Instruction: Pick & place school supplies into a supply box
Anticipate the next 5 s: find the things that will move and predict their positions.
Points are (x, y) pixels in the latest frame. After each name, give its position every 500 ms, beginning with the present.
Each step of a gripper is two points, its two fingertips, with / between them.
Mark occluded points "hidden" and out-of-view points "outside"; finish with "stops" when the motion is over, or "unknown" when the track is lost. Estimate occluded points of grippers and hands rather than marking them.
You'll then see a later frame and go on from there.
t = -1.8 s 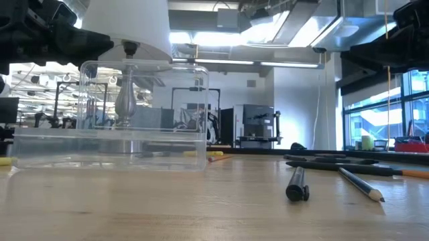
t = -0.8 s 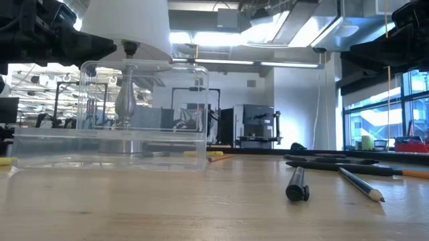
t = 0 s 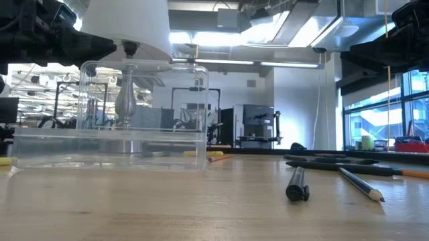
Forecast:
robot's left gripper: (115, 48)/(113, 45) (115, 48)/(113, 45) (115, 48)/(113, 45) (115, 48)/(113, 45) (115, 48)/(113, 45) (113, 26)/(110, 22) (109, 14)/(98, 2) (115, 26)/(105, 17) (117, 38)/(110, 30) (125, 15)/(117, 7) (84, 8)/outside

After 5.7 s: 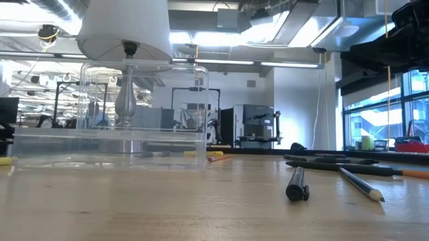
yellow pen: (5, 161) (5, 161) (5, 161) (5, 161) (5, 161) (5, 161) (5, 161) (5, 161) (6, 158) (7, 143) (9, 127)

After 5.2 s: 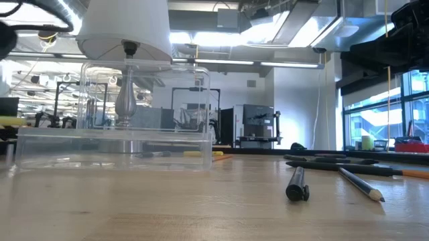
yellow pen: (9, 121) (40, 105) (80, 106) (113, 131) (109, 151) (107, 160) stops
robot's left gripper: outside outside (83, 111)/(81, 109) (91, 141)/(89, 142) (80, 153)/(77, 153) (80, 153)/(76, 153) (81, 150)/(75, 150) (94, 120)/(85, 117) (78, 46)/(51, 37) outside (78, 27)/(76, 20)

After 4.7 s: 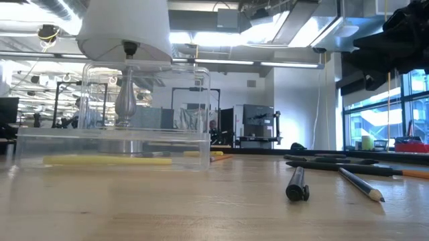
robot's left gripper: outside (80, 44)/(79, 37) (81, 53)/(80, 48) (79, 62)/(78, 57) (78, 62)/(77, 57) (78, 64)/(77, 59) (77, 63)/(76, 57) (44, 27)/(28, 4) outside outside (53, 2)/outside
robot's right gripper: (353, 44)/(343, 57) (353, 44)/(343, 57) (353, 45)/(343, 57) (356, 35)/(344, 45) (338, 13)/(326, 23) (306, 36)/(291, 44) (273, 66)/(255, 69) (274, 72)/(256, 74) (276, 75)/(259, 78) (280, 80)/(263, 83) (278, 78)/(261, 81)

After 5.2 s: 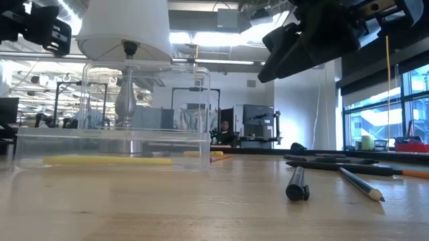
black capped pen: (297, 184) (297, 184) (297, 184) (297, 184) (303, 184) (301, 164) (274, 116) (189, 33) (150, 63) (144, 105) (147, 125)
robot's left gripper: (56, 12)/outside (56, 14)/(27, 1) (55, 23)/(26, 12) stops
robot's right gripper: (277, 75)/(261, 80) (309, 152)/(276, 141) (327, 159)/(282, 148) (323, 203)/(276, 186) (312, 203)/(293, 199) (302, 194)/(288, 191) (251, 116)/(243, 116) (155, 4)/(155, 9) (122, 52)/(124, 55) (116, 101)/(119, 102) (119, 113)/(122, 114)

